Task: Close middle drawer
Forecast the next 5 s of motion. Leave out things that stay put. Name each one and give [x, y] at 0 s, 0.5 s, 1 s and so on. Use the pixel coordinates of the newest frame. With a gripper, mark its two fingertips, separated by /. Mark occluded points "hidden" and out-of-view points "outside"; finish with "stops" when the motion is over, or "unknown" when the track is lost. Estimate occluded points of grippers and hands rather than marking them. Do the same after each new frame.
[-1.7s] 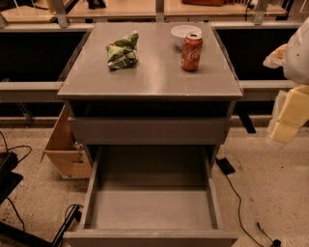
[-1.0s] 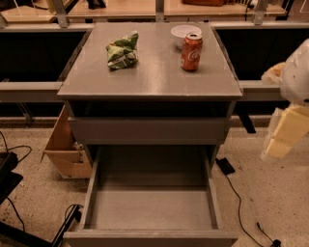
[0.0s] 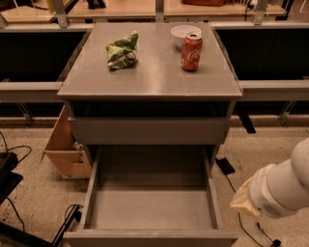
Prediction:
grey middle drawer: [151, 198] [151, 198] [151, 198] [151, 198] [151, 198] [151, 198] [151, 198] [151, 196] [151, 193] [151, 191] [151, 187]
robot gripper: [233, 201]/[231, 206] [222, 235]/[223, 237] outside outside outside outside outside [187, 245]/[188, 245] [185, 245]/[186, 245] [183, 244]/[184, 244] [183, 235]/[184, 236]

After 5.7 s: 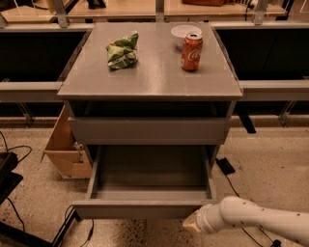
grey middle drawer: [151, 182] [151, 173] [151, 170] [152, 168] [151, 165] [151, 162] [151, 161] stops
robot gripper: [183, 222]/[184, 226] [184, 208]/[184, 211] [183, 200]/[183, 203] [182, 196]/[182, 199] [181, 189]/[181, 192] [182, 187]/[182, 191] [182, 187]/[182, 190] [184, 182]/[180, 194] [190, 173]/[180, 206] [189, 172]/[179, 205] [191, 181]/[184, 204]

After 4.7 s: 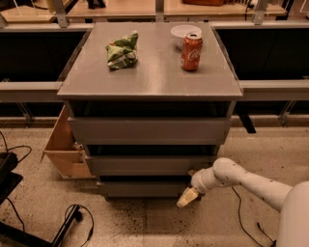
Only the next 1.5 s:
robot gripper: [189, 172]/[179, 205] [191, 185]/[186, 203] [194, 198]/[194, 202] [214, 202]/[214, 206]

